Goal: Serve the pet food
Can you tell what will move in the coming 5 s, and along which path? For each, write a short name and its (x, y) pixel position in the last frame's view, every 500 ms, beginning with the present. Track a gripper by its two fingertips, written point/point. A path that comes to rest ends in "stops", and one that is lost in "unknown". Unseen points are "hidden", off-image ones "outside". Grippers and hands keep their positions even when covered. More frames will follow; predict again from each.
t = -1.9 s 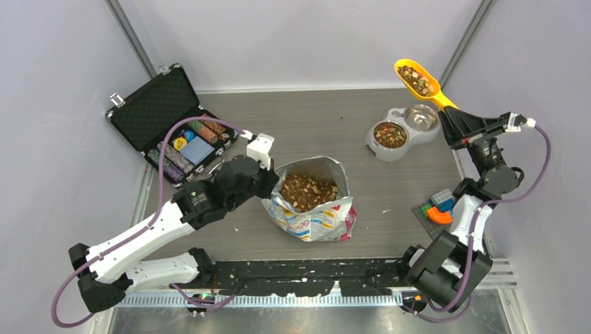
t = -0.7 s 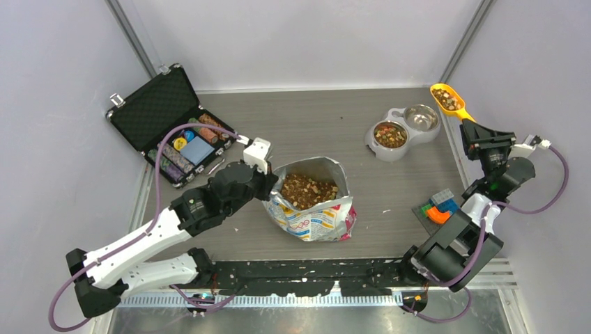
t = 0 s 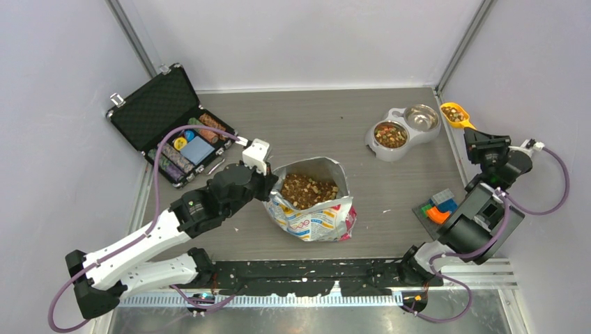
yellow plastic scoop: (461, 121) (450, 125) (441, 122) (440, 120) (441, 116) (442, 117) (438, 116) (437, 109) (430, 107) (379, 145) (359, 167)
robot's right gripper: (466, 128)/(466, 134) (455, 132)/(456, 137) (444, 126)/(446, 132) (445, 121)/(448, 127) (444, 113)/(448, 119) (443, 112)/(449, 117) (435, 111)/(442, 115) (443, 108)/(449, 113) (433, 109)/(437, 114) (389, 156)/(392, 155) (374, 173)/(378, 173)

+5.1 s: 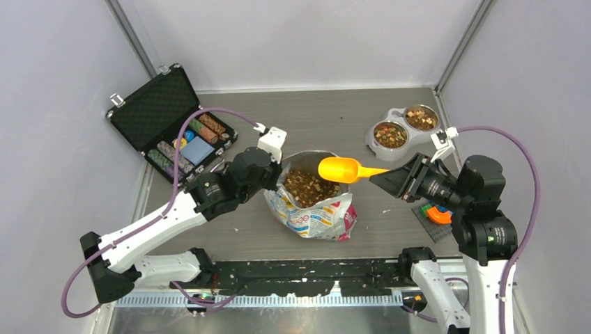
yellow plastic scoop: (356, 171) (341, 179) (323, 181) (322, 189) (322, 191) (319, 192) (319, 191) (319, 180) (330, 175) stops
printed pet food bag: (311, 197) (311, 196) (311, 198) (310, 201) (309, 202) (316, 203) (323, 205) (320, 202) stops
robot's left gripper: (280, 168)/(281, 168) (281, 167)/(282, 167) (278, 169)/(279, 170) (277, 172)/(277, 173) (279, 174)/(280, 174) (286, 173)/(286, 174) stops
robot's right gripper: (372, 176)/(376, 177) (353, 182)/(358, 182) (313, 172)/(322, 170) (319, 191)/(328, 189) (314, 199)/(322, 198) (318, 197)/(324, 197) (321, 195)/(328, 195) (319, 184)/(327, 185) (338, 180)/(345, 181) (345, 182)/(351, 184) (340, 181)/(346, 182)

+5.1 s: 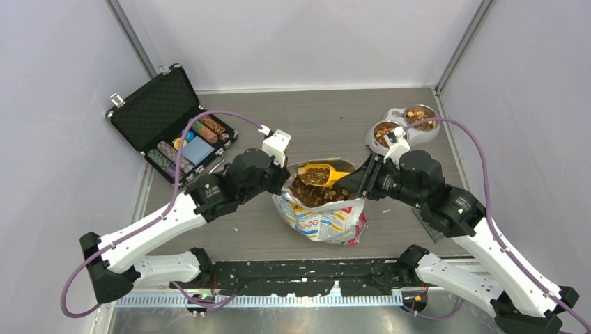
yellow plastic scoop: (331, 176) (330, 180) (329, 179) (332, 178) (336, 176) (339, 175) (341, 174) (343, 169) (348, 148) (373, 118) (406, 85)
robot's right gripper: (340, 181)/(346, 182) (343, 185)/(347, 187) (345, 184)/(346, 186) (352, 183)/(352, 186) (356, 183)/(354, 186) (359, 183)/(356, 185) (363, 182)/(359, 184) (365, 179)/(361, 181) (370, 162)/(365, 163) (385, 128)/(379, 130) (422, 101)/(416, 103)

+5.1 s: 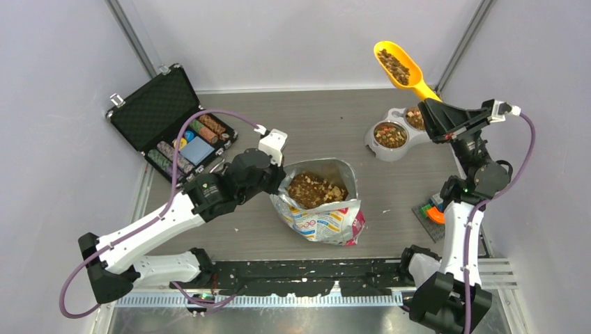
yellow plastic scoop: (412, 79) (438, 85) (443, 106) (445, 127) (445, 128) (444, 124) (444, 123) (443, 122) (439, 120) (438, 118) (435, 126)
robot's right gripper: (428, 99)/(422, 102) (451, 100)/(446, 103) (450, 119)/(447, 124) (450, 136)/(449, 141) (450, 136)/(450, 142) (449, 131)/(451, 137) (444, 125)/(447, 131) (443, 118)/(448, 124) (433, 114)/(439, 119) (434, 116)/(441, 121) (430, 132)/(435, 137)

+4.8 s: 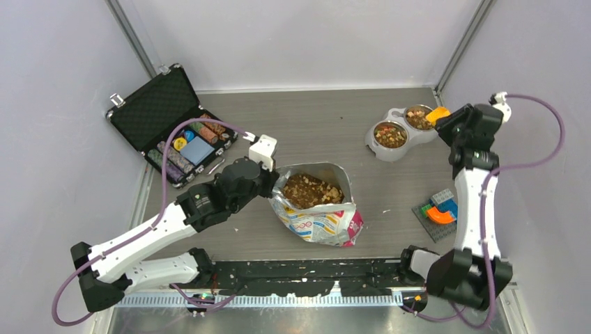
yellow plastic scoop: (442, 117) (419, 149) (396, 182) (384, 198) (382, 202) stops
printed pet food bag: (316, 205) (314, 205) (313, 205) (312, 204) (302, 200) (293, 196) (291, 196) (291, 196) (291, 196) (293, 200) (295, 203)
robot's left gripper: (276, 172)/(277, 172) (271, 175)/(272, 175) (272, 175)/(272, 175) (271, 175)/(272, 175) (267, 167)/(268, 168) (257, 160)/(258, 160) (255, 162)/(256, 162) (255, 163)/(256, 163) (253, 162)/(257, 164) (256, 129)/(278, 161) (316, 163)/(313, 200)
robot's right gripper: (439, 122)/(444, 128) (400, 170)/(403, 174) (385, 198)/(388, 203) (393, 202)/(407, 221) (403, 167)/(424, 179) (355, 159)/(377, 151) (335, 197)/(347, 168) (318, 212)/(321, 179) (317, 190)/(317, 189) (328, 196)/(329, 195) (331, 194)/(332, 193)

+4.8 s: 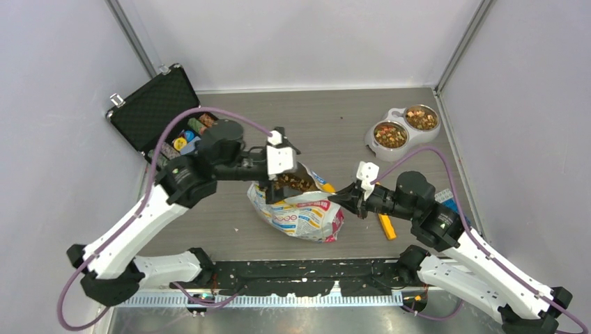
printed pet food bag: (295, 202) (297, 204) (304, 205) (311, 204) (319, 203) (321, 204) (319, 202) (320, 203) (324, 206) stops
robot's left gripper: (301, 155)/(304, 193) (320, 171)/(314, 203) (323, 177)/(321, 190) (313, 184)/(311, 195) (314, 182)/(314, 183) (306, 176)/(307, 179) (245, 128)/(277, 138) (260, 156)/(282, 168) (273, 153)/(278, 184) (288, 151)/(283, 180) (297, 168)/(288, 191)
robot's right gripper: (330, 196)/(330, 195) (333, 190)/(334, 189) (341, 195)/(341, 195) (354, 187)/(355, 186) (363, 184)/(364, 183) (355, 189)/(356, 188) (355, 195)/(356, 194) (357, 197)/(357, 196) (361, 198)/(362, 197) (357, 192)/(357, 191) (358, 192)/(358, 191)

